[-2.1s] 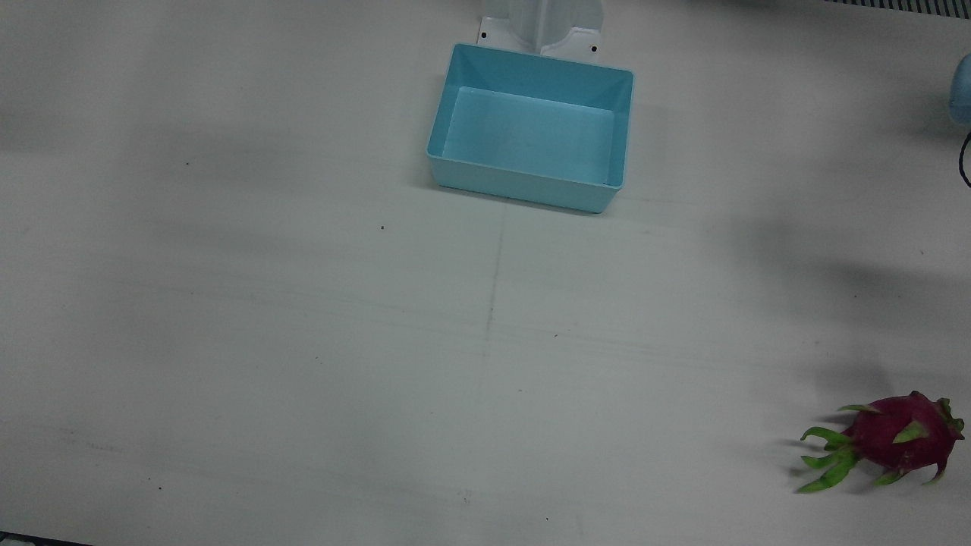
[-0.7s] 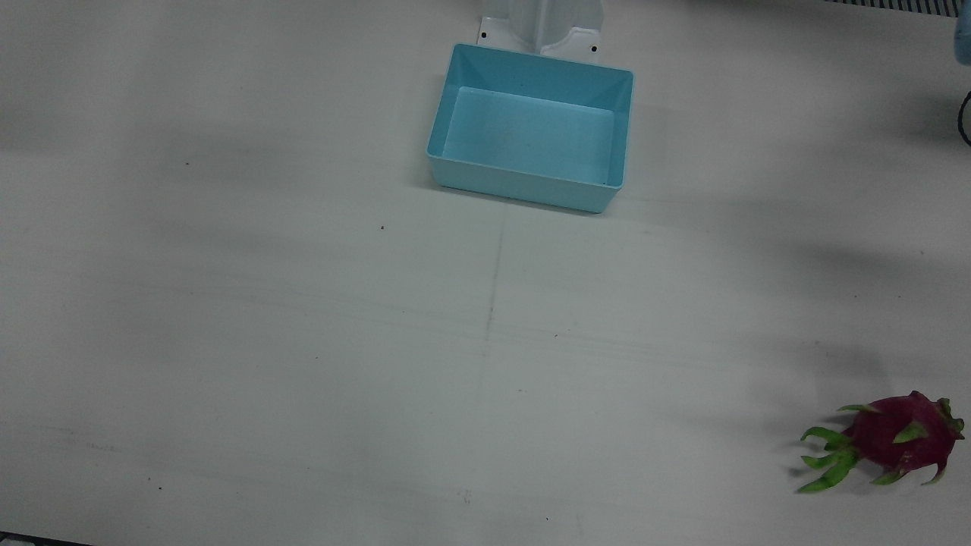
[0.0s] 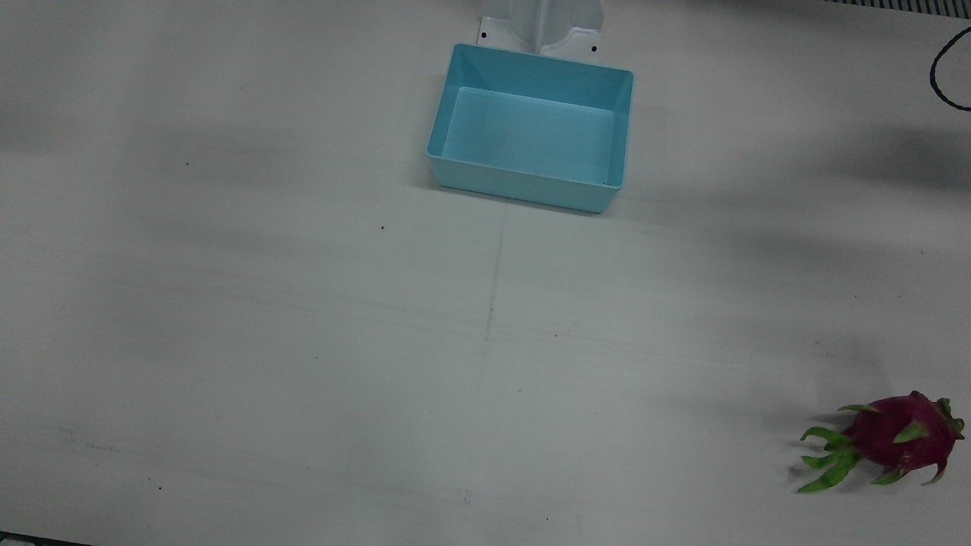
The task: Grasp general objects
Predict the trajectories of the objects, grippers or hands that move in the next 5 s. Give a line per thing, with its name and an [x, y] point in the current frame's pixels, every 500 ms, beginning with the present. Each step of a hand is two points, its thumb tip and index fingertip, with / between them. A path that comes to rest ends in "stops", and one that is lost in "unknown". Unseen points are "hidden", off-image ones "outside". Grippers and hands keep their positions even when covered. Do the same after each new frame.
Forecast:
white five-fingered robot hand: outside outside [822, 328]/[883, 513] [818, 335]/[886, 511] [812, 345]/[890, 508] [806, 355]/[895, 505] [814, 362]/[904, 509] [823, 368]/[914, 513] [832, 374]/[923, 518] [835, 382]/[926, 524] [838, 390]/[930, 529]

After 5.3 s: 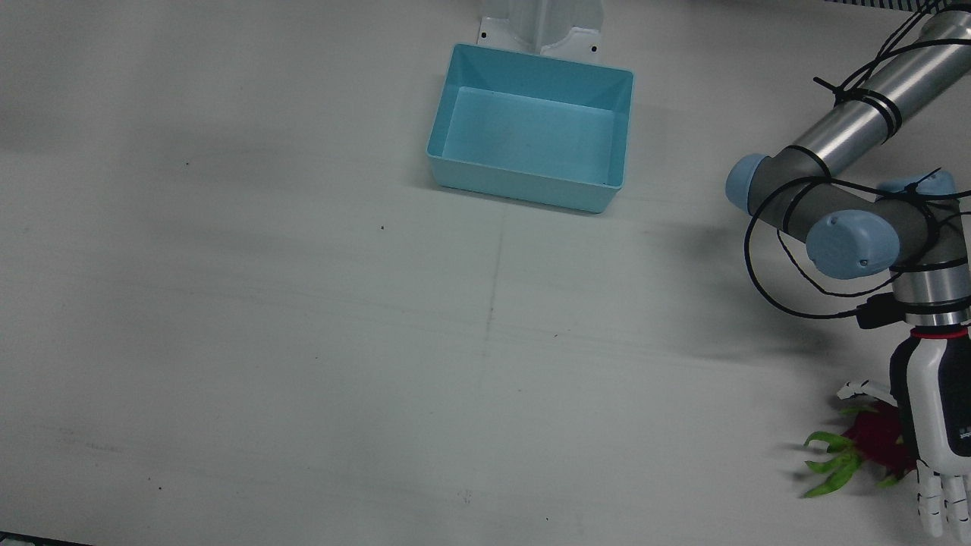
pink dragon fruit: [888, 440] [888, 441] [890, 439] [899, 433] [902, 422] [834, 367] [736, 275] [589, 118] [503, 40] [506, 76] [509, 111]
white five-fingered robot hand: [839, 394]/[932, 532] [843, 404]/[929, 507] [849, 411]/[928, 485] [863, 412]/[933, 474] [870, 407]/[929, 460] [806, 338]/[826, 416] [715, 242]/[705, 327] [578, 102]/[557, 162] [498, 28]/[458, 63] [498, 53]/[432, 61] [499, 78]/[406, 60]

